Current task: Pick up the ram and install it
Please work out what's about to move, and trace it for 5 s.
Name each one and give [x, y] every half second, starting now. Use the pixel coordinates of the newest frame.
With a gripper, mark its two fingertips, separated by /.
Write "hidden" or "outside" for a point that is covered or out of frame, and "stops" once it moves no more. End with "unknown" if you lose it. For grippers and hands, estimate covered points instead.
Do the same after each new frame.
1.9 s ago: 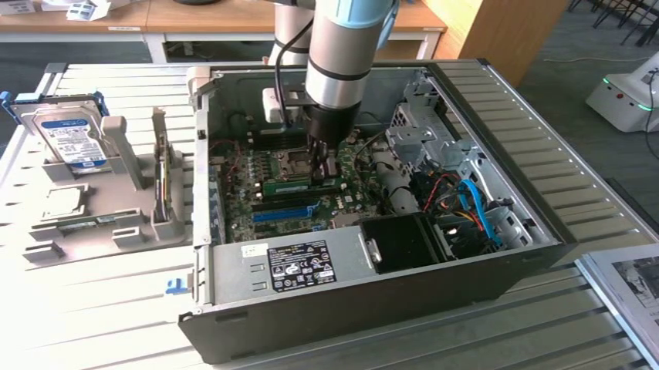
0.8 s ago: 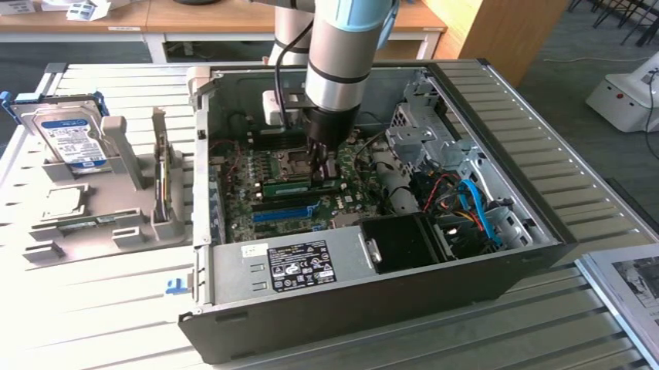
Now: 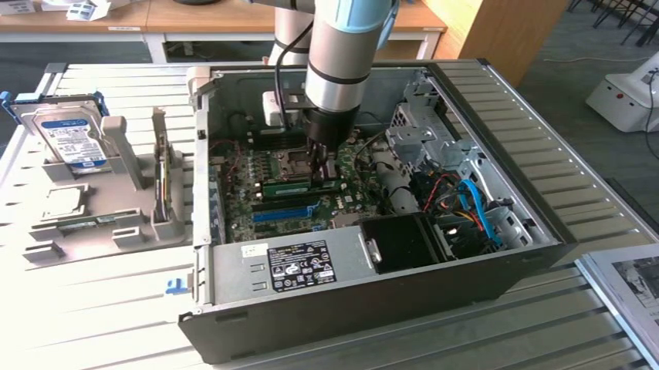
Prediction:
black robot gripper: [317, 187]/[316, 182] [317, 188]/[316, 182] [317, 189]/[316, 182] [317, 189]/[316, 182] [317, 190]/[316, 181] [317, 190]/[316, 181] [317, 189]/[316, 180] [318, 187]/[317, 178] [318, 184]/[317, 176] [319, 180]/[318, 172] [319, 176]/[318, 168]

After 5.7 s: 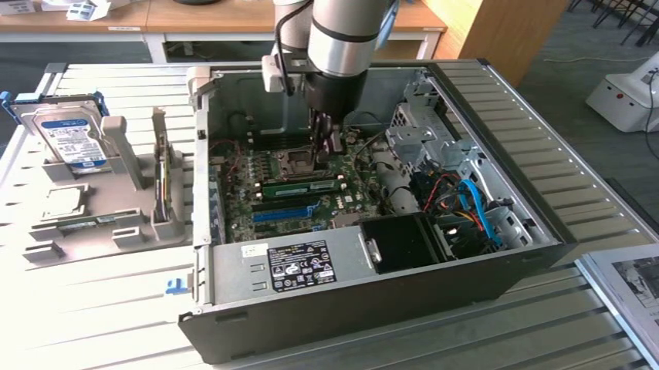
black robot gripper: [320, 170]/[319, 162] [321, 166]/[320, 158] [322, 162]/[321, 154] [322, 158]/[321, 150] [323, 154]/[322, 147] [324, 150]/[323, 143] [325, 147]/[324, 140] [325, 145]/[324, 138] [326, 142]/[325, 135] stops

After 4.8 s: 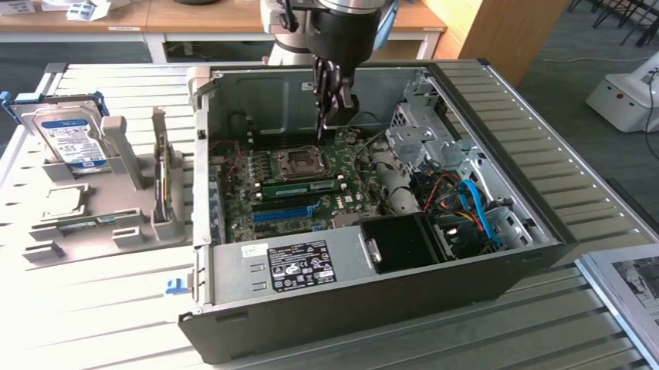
black robot gripper: [326, 139]/[325, 132] [326, 138]/[325, 131] [326, 138]/[325, 131] [326, 137]/[325, 131] [326, 136]/[325, 131] [328, 135]/[327, 131] [331, 135]/[330, 131] [334, 135]/[333, 131] [336, 135]/[335, 131] [341, 135]/[340, 131] [347, 135]/[346, 131]

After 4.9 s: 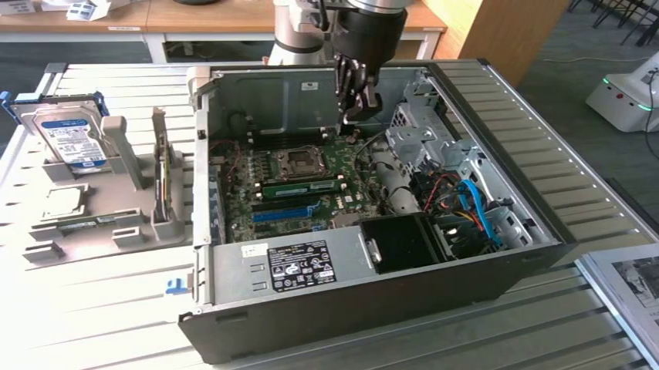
black robot gripper: [347, 135]/[346, 131] [349, 135]/[348, 131] [350, 136]/[349, 132] [350, 139]/[349, 135] [350, 142]/[349, 138] [349, 145]/[348, 141] [349, 149]/[348, 145] [348, 156]/[347, 152] [347, 162]/[346, 158] [346, 166]/[345, 162] [346, 169]/[344, 165]

